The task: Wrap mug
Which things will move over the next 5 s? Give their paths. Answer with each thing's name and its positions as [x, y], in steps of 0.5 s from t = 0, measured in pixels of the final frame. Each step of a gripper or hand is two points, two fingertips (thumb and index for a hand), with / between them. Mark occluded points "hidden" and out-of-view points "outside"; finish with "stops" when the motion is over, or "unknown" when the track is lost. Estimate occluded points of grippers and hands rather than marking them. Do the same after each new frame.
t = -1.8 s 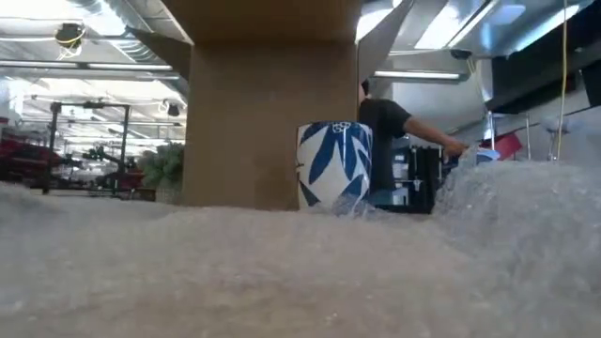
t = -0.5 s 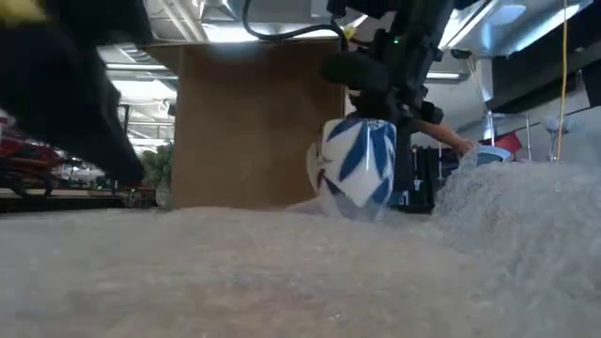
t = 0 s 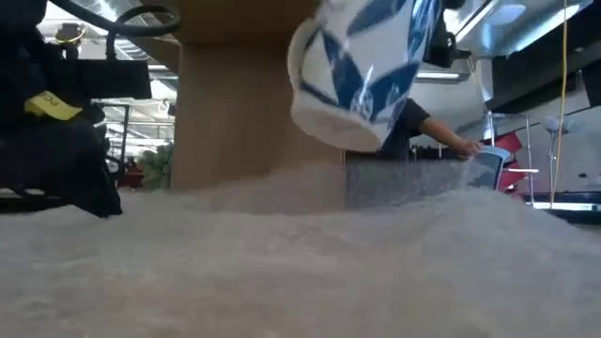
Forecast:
blue and white floral mug: [364, 64] [340, 92] [324, 130] [314, 153] stops
bubble wrap sheet: [305, 252] [305, 263] [302, 264] [300, 266] [300, 267] [299, 260] [272, 191] [235, 133] [221, 136] [218, 136] [237, 142]
left gripper: [121, 213]/[103, 217] [116, 218]/[103, 223] [116, 169]/[104, 173] [114, 139]/[104, 144] [112, 140]/[103, 145] [111, 140]/[101, 145] [111, 136]/[101, 141] [111, 127]/[101, 131] [136, 89]/[124, 94] [211, 84]/[193, 90] [251, 70]/[234, 76]
right gripper: [399, 42]/[423, 61] [383, 61]/[406, 84] [370, 82]/[395, 97] [405, 77]/[434, 83] [470, 52]/[502, 49] outside outside [324, 42]/[338, 38] [333, 52]/[346, 47] [333, 52]/[346, 47] [328, 37]/[341, 32]

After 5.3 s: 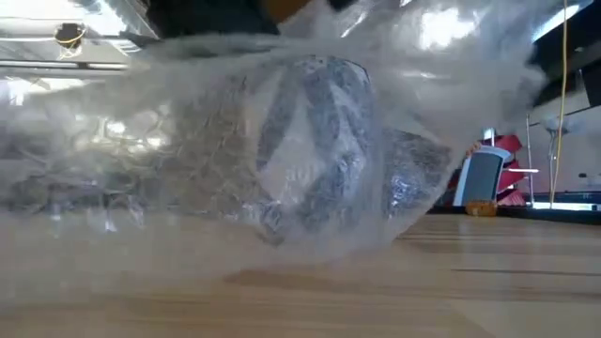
bubble wrap sheet: [249, 146] [256, 144] [264, 143] [252, 143] [221, 145] [195, 146] [196, 151] [197, 155] [197, 156] [197, 151] [197, 146]
grey mesh office chair: [482, 177] [480, 177] [479, 177] [478, 177] [477, 177] [478, 176] [483, 176] [487, 176] [485, 175] [473, 175] [461, 175]
left gripper: [274, 61]/[258, 68] [274, 64]/[258, 69] [274, 64]/[258, 69] [272, 64]/[256, 69] [267, 64]/[252, 69] [261, 64]/[246, 70] [249, 65]/[233, 70] [237, 65]/[221, 71] [236, 64]/[220, 70] [252, 60]/[236, 66] [268, 56]/[252, 62]
right gripper: [324, 28]/[338, 23] [325, 25]/[341, 20] [401, 38]/[425, 35] [465, 58]/[496, 65] [384, 51]/[411, 63] [318, 46]/[342, 62] [313, 48]/[336, 60] [308, 50]/[330, 58] [310, 52]/[334, 57] [322, 52]/[353, 59] [333, 52]/[371, 61]
human hand: [467, 156]/[480, 149] [468, 155]/[482, 149] [472, 153]/[486, 148] [473, 151]/[488, 149] [474, 149]/[489, 149] [476, 147]/[492, 149] [483, 147]/[499, 148] [491, 146]/[507, 148] [486, 145]/[501, 146] [460, 144]/[474, 144] [435, 144]/[447, 142]

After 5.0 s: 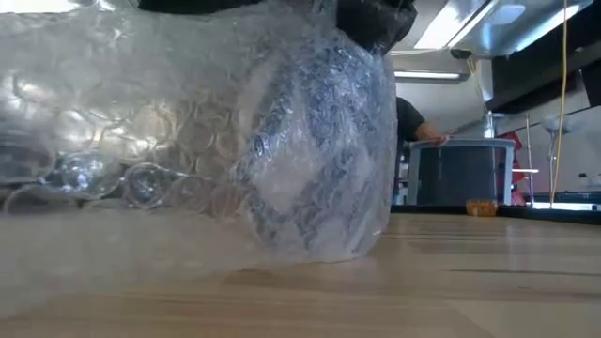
bubble wrap sheet: [197, 146] [203, 151] [209, 155] [210, 155] [209, 158] [207, 155] [209, 155] [211, 160] [206, 156] stops
grey mesh office chair: [461, 175] [461, 174] [457, 174] [447, 175] [445, 175] [449, 175] [452, 174] [443, 173] hidden [441, 178] [446, 176]
left gripper: [268, 56]/[252, 62] [269, 57]/[253, 63] [270, 58]/[254, 64] [270, 58]/[254, 64] [268, 58]/[252, 64] outside outside [257, 63]/[229, 69] [251, 57]/[217, 63] [246, 48]/[211, 55] [247, 44]/[218, 51]
right gripper: [333, 52]/[371, 61] [333, 54]/[366, 61] [331, 54]/[359, 57] [323, 43]/[346, 41] [331, 51]/[356, 51] [339, 61]/[365, 67] [333, 53]/[357, 58] [325, 45]/[346, 48] [336, 53]/[358, 58] [331, 36]/[354, 35] [328, 26]/[351, 22]
human hand: [435, 144]/[447, 142] [442, 142]/[455, 141] [448, 141]/[461, 140] outside [426, 143]/[437, 141] [436, 143]/[447, 142] outside outside outside [424, 146]/[432, 143] outside

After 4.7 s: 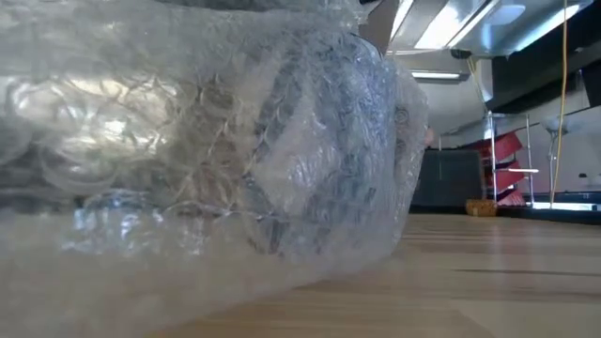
blue and white floral mug: [314, 150] [318, 150] [323, 150] stops
grey mesh office chair: [441, 178] [449, 175] [456, 172] [439, 171] hidden hidden hidden hidden hidden [434, 178] [476, 172]
left gripper: [244, 45]/[211, 53] [249, 44]/[223, 51] [254, 42]/[235, 49] [258, 49]/[242, 54] [258, 49]/[242, 54] [258, 49]/[242, 54] [258, 49]/[242, 54] [261, 45]/[245, 51] [263, 47]/[247, 53] stops
right gripper: [324, 23]/[347, 19] [331, 28]/[354, 23] [338, 33]/[361, 28] [354, 46]/[374, 47] [341, 30]/[361, 27] [336, 20]/[360, 22] [347, 16]/[395, 46] [363, 28]/[412, 62] [357, 38]/[393, 60] [356, 41]/[387, 58] [348, 47]/[372, 55]
human hand: [424, 146]/[432, 143] outside outside outside outside outside outside outside outside [428, 154]/[436, 150] [455, 134]/[474, 128]

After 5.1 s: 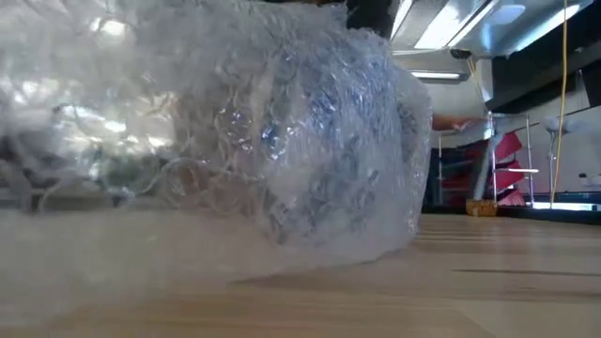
blue and white floral mug: [326, 150] [326, 150] [326, 150] [326, 150] [326, 150] [323, 144] [318, 134] [296, 139] [287, 144] [284, 148] [283, 150]
bubble wrap sheet: [207, 143] [207, 143] [209, 144] [211, 146] [212, 148] [213, 151] [214, 154] [204, 153] [199, 152] [195, 151] [193, 150]
grey mesh office chair: [486, 171] [449, 173] hidden hidden [468, 176] [467, 176] [467, 176] [427, 180] [409, 180] [400, 178] [407, 178]
left gripper: [268, 47]/[252, 53] [278, 50]/[262, 55] [282, 52]/[266, 57] [281, 53]/[265, 59] [280, 55]/[264, 61] [271, 59]/[250, 66] [256, 65]/[230, 72] [220, 66]/[195, 75] [208, 59]/[188, 68] [204, 52]/[188, 60] [204, 45]/[190, 52]
right gripper: [346, 49]/[368, 54] [395, 33]/[411, 29] [418, 50]/[429, 55] [410, 62]/[421, 72] [416, 71]/[432, 86] [393, 70]/[413, 86] [351, 63]/[376, 77] [325, 54]/[353, 79] [319, 53]/[347, 81] stops
human hand: [462, 130]/[484, 122] outside [453, 167]/[463, 170] [462, 163]/[475, 162] [477, 157]/[494, 150] [480, 155]/[503, 145] [474, 157]/[503, 146] [410, 152]/[420, 157] [389, 149]/[390, 154] [382, 147]/[378, 146] [386, 148]/[387, 151]

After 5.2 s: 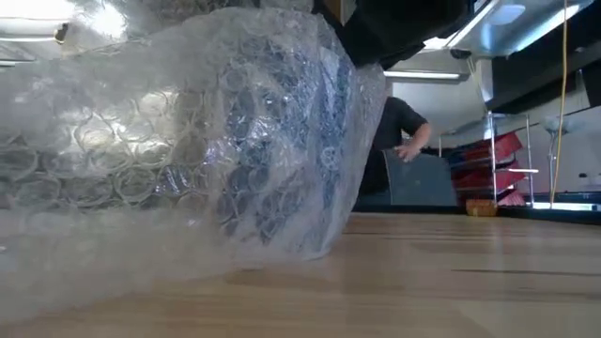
blue and white floral mug: [284, 150] [286, 153] [292, 154] [293, 154] [293, 153] [294, 152] [295, 150] [299, 150] [305, 149] [311, 149] [315, 151]
bubble wrap sheet: [193, 150] [200, 166] [207, 173] [208, 174] [209, 170] [210, 165] [211, 161] [226, 168] [244, 179] [263, 189] [289, 193]
grey mesh office chair: [420, 179] [494, 176] [500, 173] [477, 172] [461, 172] [448, 172] [435, 173] [432, 173] [432, 173] [432, 173] hidden
left gripper: [207, 42]/[193, 50] [246, 62]/[232, 69] [265, 72]/[251, 78] [268, 73]/[254, 80] [264, 69]/[249, 76] [259, 63]/[242, 70] [254, 57]/[236, 65] [256, 52]/[238, 59] [260, 47]/[241, 53] [263, 45]/[243, 52] [260, 58]/[236, 66]
right gripper: [319, 56]/[347, 86] [311, 42]/[349, 83] [321, 45]/[352, 65] [319, 43]/[352, 63] [314, 41]/[347, 58] [310, 39]/[341, 51] [306, 38]/[335, 44] [317, 42]/[346, 47] [331, 47]/[363, 52] [342, 52]/[375, 56] [340, 52]/[373, 54]
human hand: [395, 149]/[403, 161] [471, 153]/[479, 154] [492, 149]/[506, 144] [496, 148]/[508, 142] [471, 146]/[482, 143] [440, 143]/[450, 144] [408, 140]/[418, 145] outside outside outside outside

